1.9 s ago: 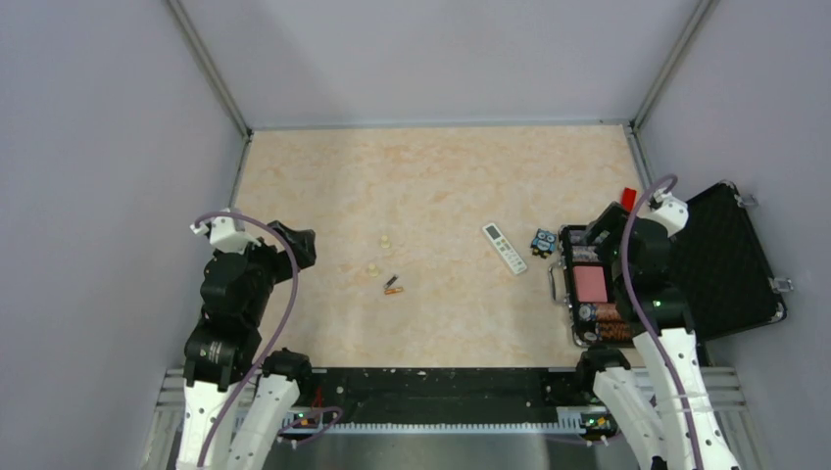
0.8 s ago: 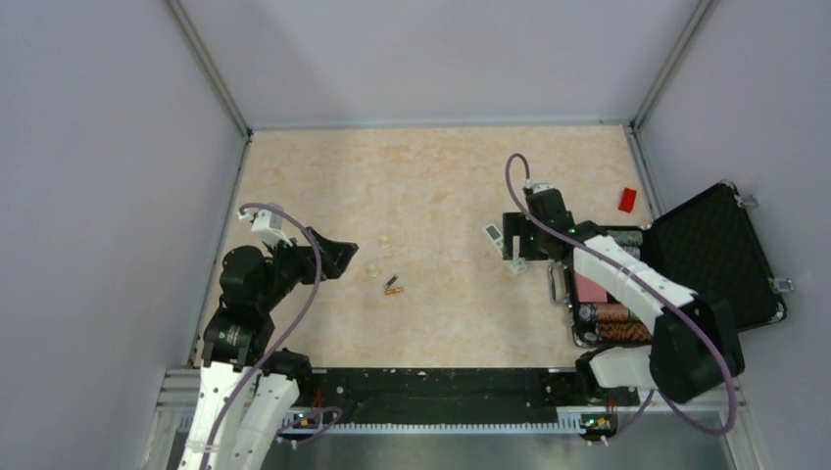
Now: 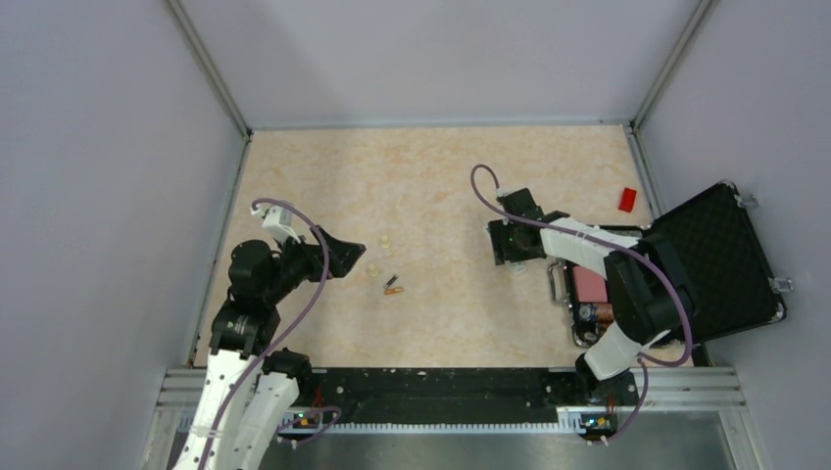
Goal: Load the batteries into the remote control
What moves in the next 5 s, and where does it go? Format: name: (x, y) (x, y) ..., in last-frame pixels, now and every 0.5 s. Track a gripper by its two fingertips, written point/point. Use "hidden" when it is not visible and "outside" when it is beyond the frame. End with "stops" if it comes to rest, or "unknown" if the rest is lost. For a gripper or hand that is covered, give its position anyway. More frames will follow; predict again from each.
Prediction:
white remote control: (504, 248) (492, 251) (423, 222) (388, 249) (382, 252) (377, 256) (372, 257) (370, 255) (359, 246) (359, 244) (362, 236)
white battery cover: hidden hidden hidden hidden hidden hidden (387, 277) (384, 276) (373, 268) (373, 267) (378, 259)
robot's left gripper: (336, 249)/(362, 245) (339, 250)/(364, 248) (356, 225)/(370, 223) (384, 221)/(391, 219) (386, 228)/(388, 225) (371, 234)/(378, 226) (364, 248)/(372, 237) (363, 252)/(376, 233) (371, 229)/(372, 221) (373, 229)/(374, 225) (379, 229)/(380, 227)
robot's right gripper: (498, 260)/(518, 256) (487, 260)/(498, 259) (423, 235)/(427, 238) (389, 263)/(389, 266) (386, 261)/(386, 265) (381, 253)/(400, 256) (376, 274)/(402, 264) (376, 275)/(381, 273) (361, 264)/(364, 264) (360, 263)/(363, 264) (371, 260)/(377, 264)

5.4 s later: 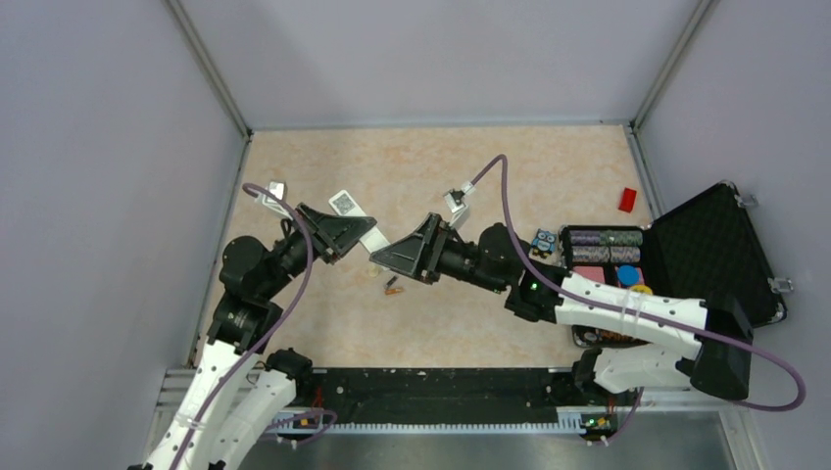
white remote control: (364, 229) (366, 235) (369, 241) (373, 244) (374, 236) (371, 228) (367, 229) (359, 235) (363, 241) (357, 245) (336, 248)
white battery cover: (382, 251) (384, 256) (387, 262) (390, 266) (392, 260) (397, 255) (411, 258) (425, 261) hidden hidden (480, 290)
robot's left gripper: (372, 220)/(373, 218) (369, 220)/(368, 216) (372, 229)/(372, 225) (382, 234)/(382, 231) (380, 226)/(381, 223) (377, 217)/(378, 215) (369, 216)/(372, 215) (358, 228)/(362, 226) (369, 233)/(373, 232) (363, 239)/(367, 238) (337, 242)/(342, 240)
robot's right gripper: (371, 255)/(382, 261) (368, 237)/(377, 242) (375, 248)/(376, 250) (384, 257)/(385, 259) (381, 250)/(384, 253) (383, 260)/(389, 267) (391, 278)/(391, 279) (433, 265)/(433, 265) (474, 284)/(475, 285) (462, 281)/(483, 287) (411, 272)/(431, 273)

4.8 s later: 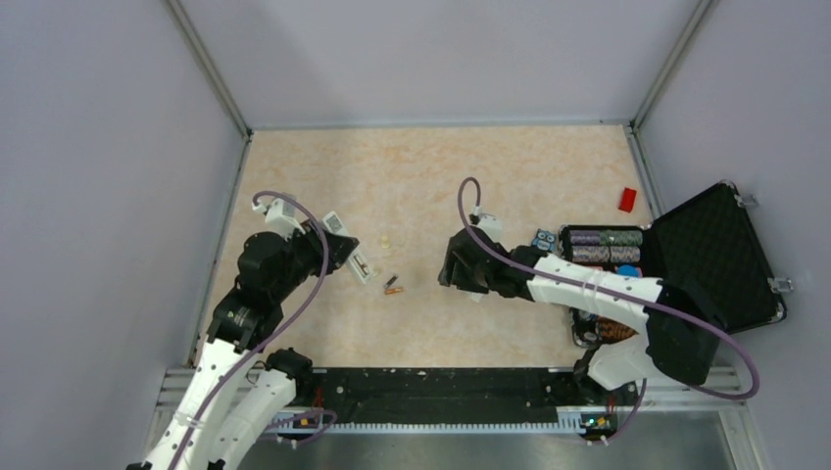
white remote control: (347, 247) (322, 250) (299, 253) (288, 251) (285, 250) (322, 254) (352, 244) (384, 219) (403, 200) stops
orange battery: (393, 291) hidden hidden hidden hidden hidden (445, 269) (443, 232) (430, 212) (414, 221) hidden
robot's left gripper: (349, 241)/(354, 239) (317, 245)/(322, 242) (286, 243)/(291, 239) (278, 242)/(283, 238) (285, 242)/(290, 238) (328, 242)/(333, 243) (357, 234)/(361, 236) (396, 208)/(398, 207) (415, 190)/(415, 189) stops
robot's right gripper: (441, 277)/(462, 281) (397, 273)/(416, 273) (377, 288)/(398, 277) (379, 305)/(391, 288) (386, 299)/(392, 290) (415, 296)/(416, 295) (437, 269)/(439, 269) (449, 218)/(451, 218) (419, 203)/(420, 202) (409, 207)/(410, 206) (406, 208)/(408, 207)

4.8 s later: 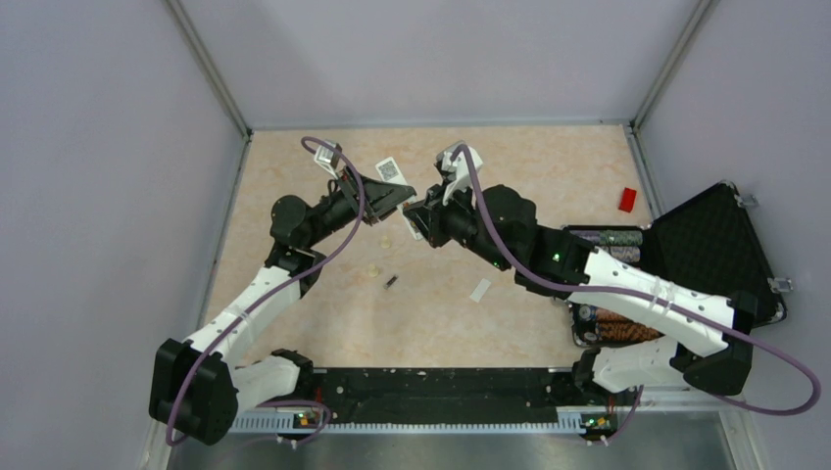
robot's right gripper: (406, 208)/(408, 207) (405, 211)/(408, 209) (404, 216)/(407, 214) (405, 212)/(407, 211) (402, 209)/(404, 208) (403, 211)/(405, 209) (399, 213)/(406, 209) (398, 212)/(409, 206) (400, 210)/(434, 201) (397, 223)/(426, 232) (390, 208)/(410, 222)

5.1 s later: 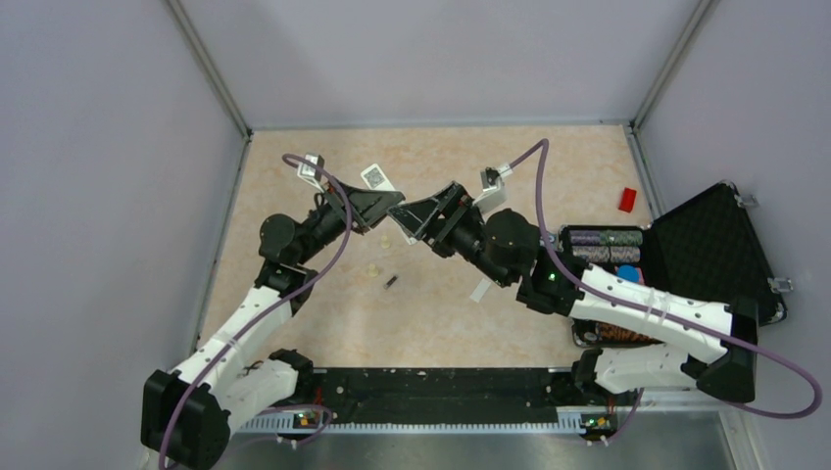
white remote control: (390, 204) (387, 204) (387, 206) (386, 206) (370, 210) (345, 216) (303, 229) (285, 234) stops
orange battery: hidden hidden hidden hidden (386, 232) (361, 236) (318, 247) (300, 251) stops
robot's left gripper: (402, 194)/(401, 192) (400, 194)/(399, 192) (399, 195)/(398, 193) (399, 195)/(398, 194) (395, 203)/(395, 202) (351, 210)/(356, 208) (295, 226)/(301, 223) (278, 229)/(284, 225) stops
robot's right gripper: (390, 209)/(408, 222) (390, 211)/(402, 222) (392, 217)/(400, 225) (392, 218)/(404, 232) (409, 210)/(430, 225) (415, 232)/(443, 240) (377, 270)/(400, 274) (384, 281)/(399, 286) (384, 279)/(395, 282) (395, 280)/(403, 281) (401, 286)/(402, 286)

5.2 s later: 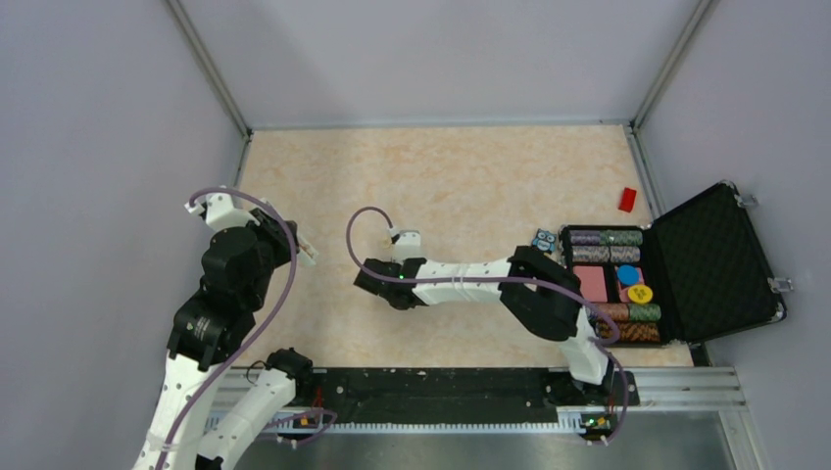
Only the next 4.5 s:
white remote control: (290, 232) (332, 238) (379, 244) (402, 250) (404, 252) (404, 253) (403, 254) (403, 254) (403, 250) (403, 245)
orange battery: (305, 249) (344, 256) (387, 263) (408, 268) (409, 271) (409, 272) (409, 272) (409, 273) (408, 266) (407, 259)
dark battery: hidden hidden (428, 252) (424, 261) (418, 271) (415, 272) (415, 272) (415, 273) (414, 265) (412, 258)
robot's left gripper: (284, 227)/(291, 223) (338, 231)/(344, 229) (394, 232)/(397, 230) (410, 246)/(412, 243) (412, 248)/(413, 245) (412, 250)/(413, 246) (412, 250)/(413, 247) (412, 250)/(413, 247) (412, 247)/(412, 243) (413, 239)/(412, 234)
robot's right gripper: (404, 289)/(405, 289) (443, 263)/(444, 263) (436, 233)/(437, 233) (421, 258)/(422, 258) (416, 269)/(418, 268) (414, 269)/(415, 269) (412, 271)/(416, 270) (409, 270)/(423, 268) (416, 277)/(441, 272) (411, 271)/(426, 267)

